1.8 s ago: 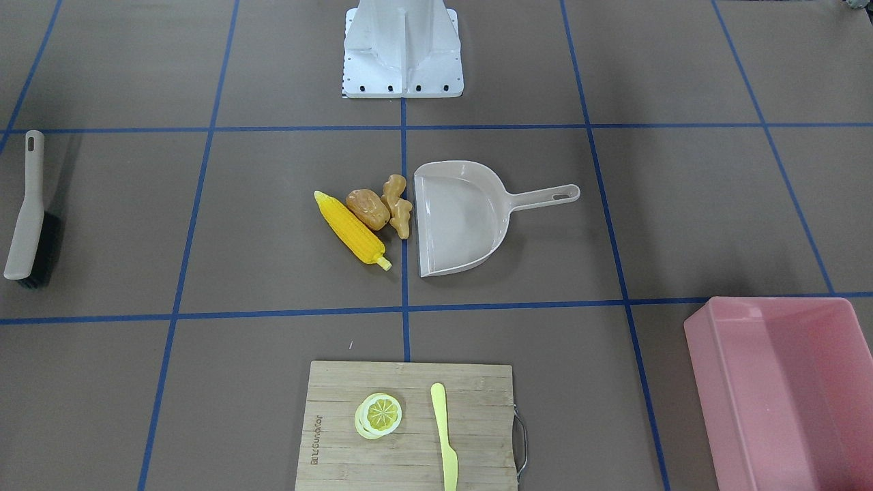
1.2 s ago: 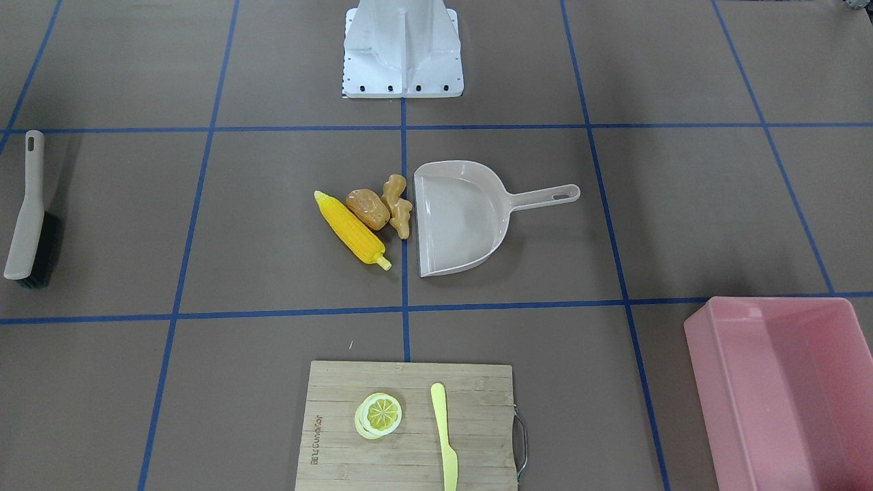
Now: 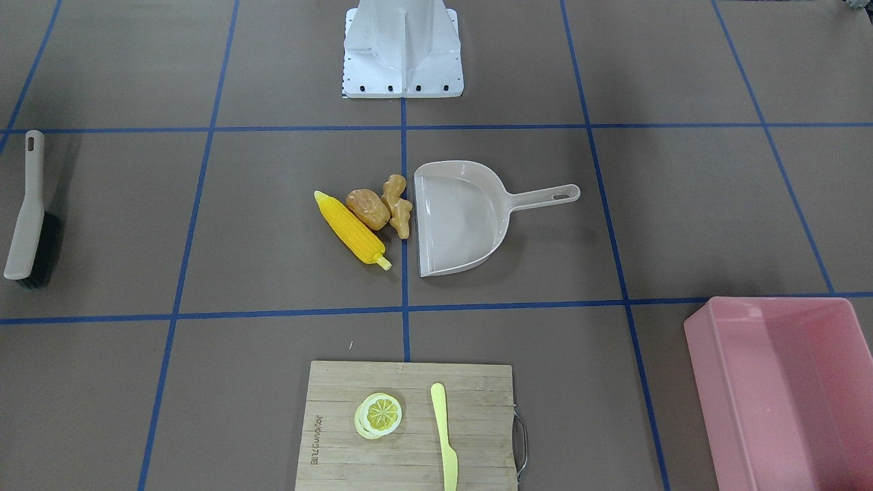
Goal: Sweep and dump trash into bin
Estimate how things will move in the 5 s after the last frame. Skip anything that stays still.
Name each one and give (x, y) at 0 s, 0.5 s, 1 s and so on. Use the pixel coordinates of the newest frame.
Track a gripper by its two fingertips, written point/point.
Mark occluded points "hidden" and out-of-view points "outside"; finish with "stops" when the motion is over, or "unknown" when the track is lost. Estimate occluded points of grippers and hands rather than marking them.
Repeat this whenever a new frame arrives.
robot's left gripper: outside outside/(865, 148) (787, 222)/(735, 185) (656, 215)/(614, 167) (554, 192)/(526, 142) (535, 197)/(519, 152) (530, 202)/(518, 160) (521, 192)/(508, 152) (498, 189)/(487, 150) (522, 192)/(507, 152) (538, 211)/(521, 171)
robot's right gripper: outside outside outside outside outside outside outside outside (30, 156)/outside (52, 156)/(8, 154) (76, 159)/(31, 156)

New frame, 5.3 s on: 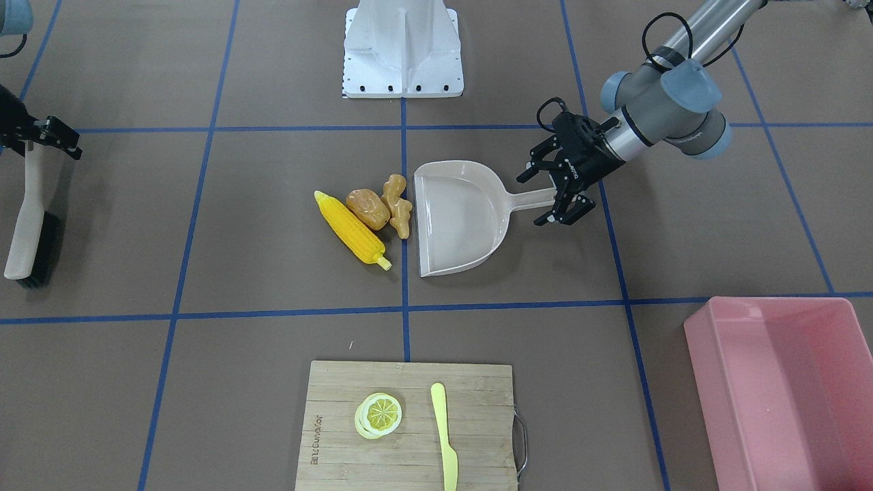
white brush with black bristles: (31, 222) (34, 220) (37, 218) (94, 210) (197, 198) (249, 191) (269, 186) (289, 181) (319, 175) (355, 169) (379, 160)
yellow corn cob: (352, 229) (352, 229) (352, 229) (352, 229) (352, 229) (352, 229) (352, 229) (352, 229) (366, 231) (389, 233) (408, 230)
brown potato: (367, 209) (367, 209) (367, 209) (367, 209) (367, 209) (367, 209) (367, 209) (367, 209) (384, 209) (411, 210) (433, 213)
tan ginger root: (397, 206) (397, 206) (397, 206) (397, 206) (397, 206) (397, 206) (397, 206) (397, 206) (410, 197) (432, 182) (445, 184)
robot's left gripper: (535, 223)/(519, 184) (524, 231)/(509, 192) (524, 229)/(510, 190) (524, 231)/(510, 192) (515, 229)/(503, 189) (511, 226)/(499, 186) stops
robot's right gripper: (81, 157)/(35, 155) (67, 151)/(41, 151) (55, 145)/(41, 145) (110, 145)/(96, 146) (212, 134)/(198, 135) (279, 100)/(264, 102) (306, 100)/(291, 102) (297, 114)/(282, 114) (310, 106)/(296, 107) (349, 107)/(336, 109) (373, 98)/(359, 100)

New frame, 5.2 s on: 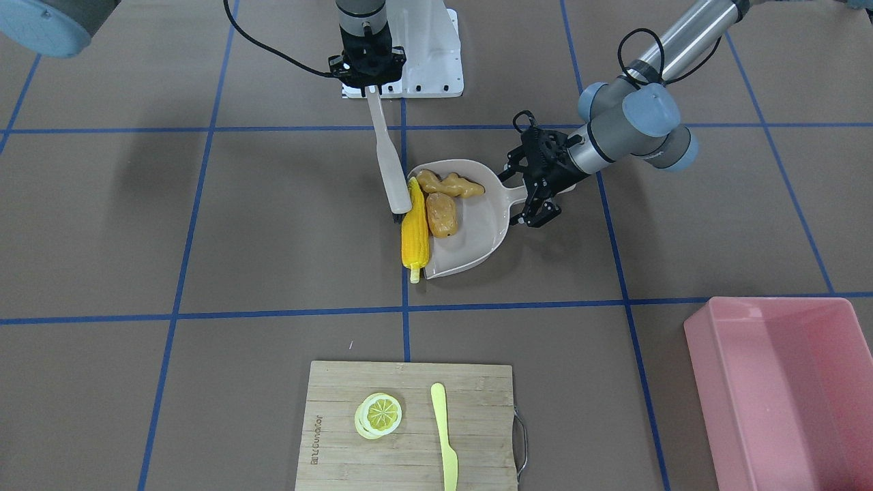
white brush with black bristles: (389, 157) (374, 162) (360, 167) (369, 180) (383, 195) (396, 208) (408, 203) (420, 197) (424, 194) (323, 224) (221, 254)
yellow corn cob: (415, 229) (412, 227) (410, 224) (410, 224) (410, 225) (411, 226) (421, 221) (430, 216) (439, 211) stops
brown potato: (442, 214) (446, 216) (451, 218) (452, 218) (452, 218) (452, 218) (461, 220) (469, 221) stops
robot's right gripper: (380, 94)/(367, 96) (388, 87)/(374, 90) (358, 94)/(343, 96) (341, 120)/(326, 122) (357, 140)/(343, 142) (391, 139)/(377, 140) (416, 127)/(402, 128) (430, 117)/(416, 119) (428, 118)/(413, 119) (378, 129)/(362, 130) (239, 164)/(222, 165)

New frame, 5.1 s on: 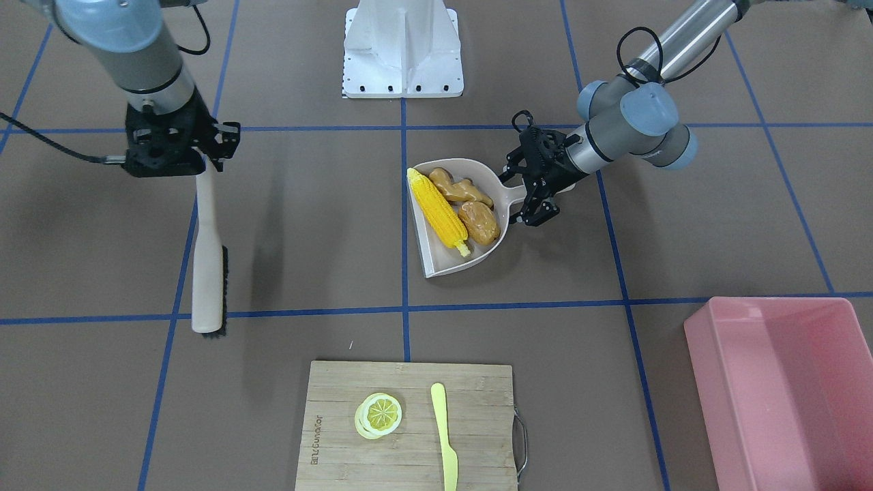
white dustpan: (467, 213) (462, 210) (459, 209) (457, 207) (463, 217) (479, 243) (495, 269) (531, 298) (591, 331) (652, 364) (693, 368)
white brush with black bristles: (209, 258) (80, 250) (46, 236) (21, 220) (6, 212) stops
yellow corn cob: (438, 211) (432, 208) (429, 206) (427, 204) (433, 215) (450, 242) (467, 270) (504, 304) (570, 347) (635, 389) (690, 403)
brown potato: (476, 222) (471, 220) (469, 219) (466, 217) (474, 227) (495, 249) (516, 271) (552, 295) (607, 322) (663, 348) hidden
tan ginger root: (460, 190) (453, 187) (451, 185) (449, 183) (453, 192) (466, 217) (478, 242) (506, 273) (551, 311) (597, 349) hidden
robot's left gripper: (507, 223)/(496, 184) (500, 216)/(494, 192) (498, 212)/(493, 195) (495, 209)/(492, 195) (493, 206)/(490, 192) (503, 213)/(497, 198) (532, 246)/(523, 232) (565, 269)/(551, 255) (611, 297)/(591, 286) (653, 313)/(630, 305) (687, 314)/(670, 309)
robot's right gripper: (222, 168)/(205, 169) (108, 167)/(92, 168) (45, 133)/(30, 134) (32, 130)/(18, 130) (27, 135)/(13, 136) (26, 138)/(11, 138) (24, 141)/(9, 141) (23, 141)/(8, 142) (23, 141)/(8, 142) (28, 140)/(0, 141) (25, 133)/outside

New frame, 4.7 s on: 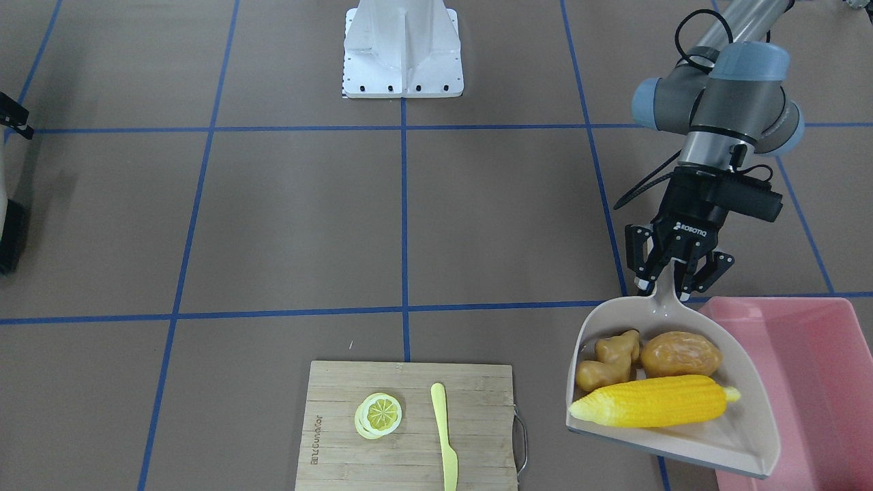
white dustpan: (670, 374) (703, 366) (737, 357) (770, 349) (767, 344) (749, 335) (704, 318) (659, 301) (626, 290) (601, 283) (533, 245)
yellow corn cob: (655, 402) (706, 404) (756, 405) (807, 406) (816, 394) (821, 386) stops
brown potato: (679, 356) hidden hidden hidden hidden (764, 468) stops
tan ginger root: (611, 360) hidden hidden hidden hidden (778, 419) stops
robot's left gripper: (666, 316)/(644, 309) (691, 311)/(676, 308) (700, 300)/(698, 301) (729, 292)/(736, 296) (725, 286)/(735, 292) (719, 277)/(723, 279) (671, 252)/(665, 250) (653, 239)/(642, 232) (651, 237)/(634, 224) (640, 245)/(622, 231) (568, 227)/(555, 212)
robot's right gripper: (33, 137)/outside (13, 133)/outside outside outside outside stops

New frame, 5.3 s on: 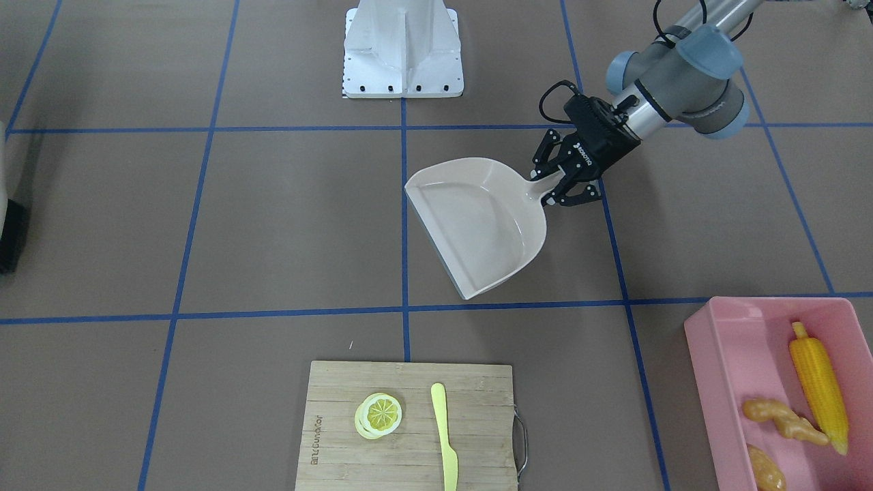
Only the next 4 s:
white dustpan: (486, 220) (469, 198) (475, 202) (477, 198) (477, 192) (473, 193) (469, 195) (466, 198) (465, 202)
robot's left gripper: (533, 209)/(524, 194) (511, 195)/(505, 181) (519, 201)/(514, 187) (520, 201)/(516, 187) (517, 193)/(515, 180) (514, 193)/(512, 180) (509, 198)/(507, 184) (506, 202)/(504, 189) (506, 208)/(504, 190)

